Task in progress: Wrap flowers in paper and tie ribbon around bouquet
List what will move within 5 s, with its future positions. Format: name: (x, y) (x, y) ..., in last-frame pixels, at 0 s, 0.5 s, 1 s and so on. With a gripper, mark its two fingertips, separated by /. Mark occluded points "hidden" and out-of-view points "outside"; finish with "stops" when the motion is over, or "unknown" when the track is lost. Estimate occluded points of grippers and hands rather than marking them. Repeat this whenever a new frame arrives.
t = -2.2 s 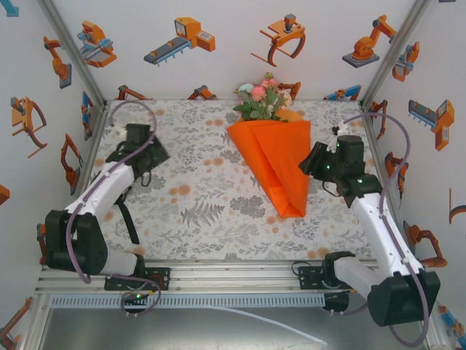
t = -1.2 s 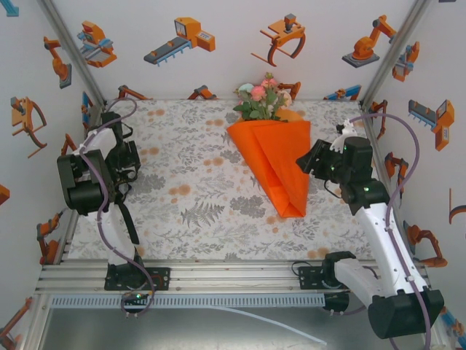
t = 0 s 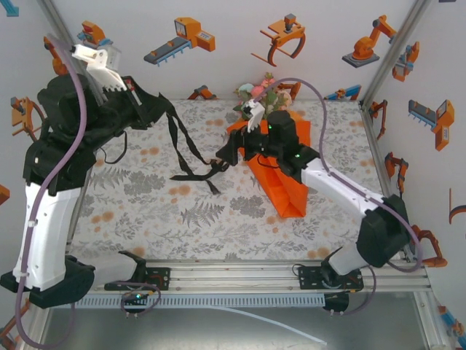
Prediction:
black printed ribbon: (189, 150) (177, 155) (159, 146) (113, 149) (122, 155) (134, 157) (130, 164) (132, 166) (136, 167) (140, 169) (144, 170)
robot's left gripper: (156, 86)/(156, 86) (147, 83)/(147, 83) (86, 63)/(86, 63) (21, 59)/(21, 59) (64, 57)/(64, 57) (72, 67)/(72, 67) (66, 70)/(66, 70) (63, 77)/(63, 77) (73, 87)/(73, 87) (80, 92)/(80, 92) (86, 93)/(86, 93)
robot's right gripper: (219, 140)/(233, 132) (194, 163)/(207, 149) (199, 175)/(203, 171) (222, 151)/(231, 145) (171, 202)/(184, 189) (155, 189)/(162, 174) (164, 191)/(167, 181) (182, 186)/(182, 186) (211, 145)/(216, 142) (185, 167)/(194, 166) (178, 166)/(186, 166)

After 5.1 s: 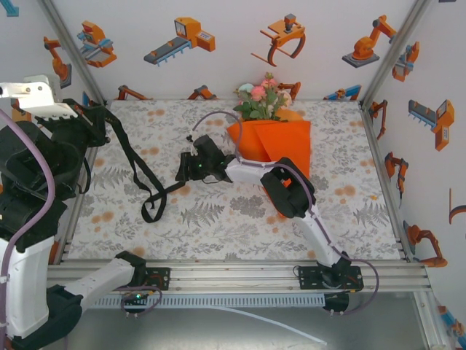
black printed ribbon: (144, 171) (146, 173) (154, 172) (190, 173) (230, 192) (235, 225) (237, 227) (237, 227) (234, 226) (224, 225) (226, 225)
robot's left gripper: (86, 93)/(86, 93) (87, 92)/(87, 92) (90, 94)/(90, 94) (106, 101)/(108, 101) (141, 133)/(143, 134) (196, 194)/(200, 195) (174, 170)/(196, 174) (181, 173)/(199, 179) (190, 180)/(192, 181) (110, 148)/(111, 148) (86, 155)/(111, 142)
robot's right gripper: (177, 168)/(186, 167) (180, 170)/(183, 170) (197, 169)/(197, 169) (313, 132)/(313, 132) (419, 151)/(419, 151) (418, 194)/(418, 194) (383, 160)/(396, 180) (348, 161)/(359, 176) (347, 161)/(358, 176) (352, 159)/(364, 174) (351, 197)/(359, 216)

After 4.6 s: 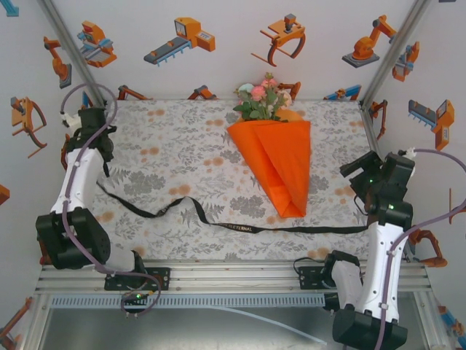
bouquet in orange paper: (275, 143) (275, 143) (275, 143) (273, 143) (272, 142) (270, 141) (264, 141) (247, 153) (231, 166) (217, 176) (216, 179)
black printed ribbon: (222, 225) (226, 225) (226, 225) (226, 225) (226, 225) (226, 225) (226, 226) (226, 229) (226, 232) stops
robot's left gripper: (79, 155)/(92, 150) (102, 149)/(127, 137) (223, 169)/(242, 162) (247, 169)/(266, 162) (245, 176)/(264, 167) (257, 176)/(265, 170) (250, 166)/(250, 166) (219, 183)/(219, 183) (197, 197)/(197, 197) (192, 211)/(198, 208) (181, 210)/(201, 202)
robot's right gripper: (357, 162)/(368, 179) (348, 207)/(355, 225) (314, 174)/(327, 189) (295, 176)/(309, 186) (291, 178)/(303, 185) (288, 178)/(298, 184) (279, 174)/(283, 177) (252, 189)/(254, 191) (224, 206)/(228, 208) (234, 200)/(247, 204) (253, 193)/(267, 198)

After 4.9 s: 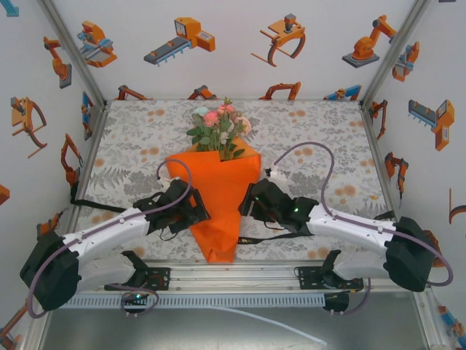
bouquet in orange paper: (216, 179) (216, 181) (218, 181) (226, 185) (222, 182) (218, 179) stops
robot's left gripper: (183, 212)/(202, 205) (156, 191)/(176, 180) (121, 201)/(134, 184) (186, 225)/(192, 223) (204, 225)/(210, 224) (199, 221)/(206, 220) (184, 207)/(195, 205) (188, 203)/(203, 198) (210, 191)/(210, 191) (203, 190)/(203, 190) (206, 187)/(206, 187)
robot's right gripper: (247, 196)/(261, 201) (306, 188)/(320, 200) (332, 214)/(342, 228) (271, 219)/(278, 223) (238, 216)/(245, 218) (214, 211)/(222, 212) (208, 213)/(216, 213) (208, 212)/(216, 212) (212, 211)/(221, 211) (249, 180)/(259, 183) (257, 153)/(269, 156)

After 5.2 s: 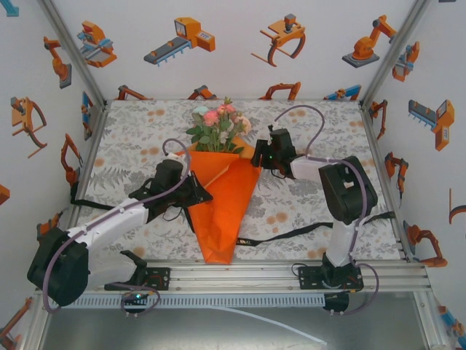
robot's left gripper: (206, 185)/(206, 185) (201, 184)/(201, 184) (199, 183)/(199, 183) (187, 181)/(199, 179) (230, 198)/(236, 200) (200, 226)/(205, 228) (196, 227)/(201, 228) (200, 223)/(204, 224) (199, 223)/(206, 223) (189, 208)/(206, 209) (164, 193)/(181, 187)
robot's right gripper: (256, 151)/(268, 153) (258, 146)/(270, 148) (224, 193)/(230, 194) (230, 201)/(235, 202) (227, 195)/(234, 196) (237, 186)/(245, 188) (244, 167)/(253, 170) (216, 206)/(223, 205) (221, 207)/(230, 207) (236, 193)/(247, 194) (274, 173)/(286, 179)

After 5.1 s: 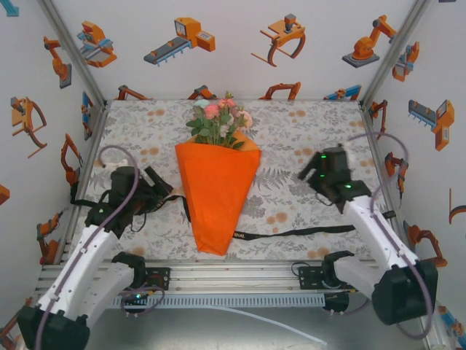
robot's left gripper: (144, 189)/(160, 178) (110, 218)/(121, 194) (111, 216)/(123, 192) (118, 210)/(131, 188) (129, 214)/(137, 196) (126, 213)/(131, 198) (135, 228)/(137, 210) (134, 213)/(134, 213) (132, 182)/(132, 182) stops
robot's right gripper: (309, 166)/(323, 177) (352, 206)/(363, 223) (352, 202)/(352, 202) (351, 142)/(351, 142) (353, 160)/(357, 165) (350, 165)/(353, 171) (344, 164)/(348, 170) (342, 180)/(352, 196) (337, 194)/(347, 210) (320, 196)/(330, 212) (316, 201)/(316, 201)

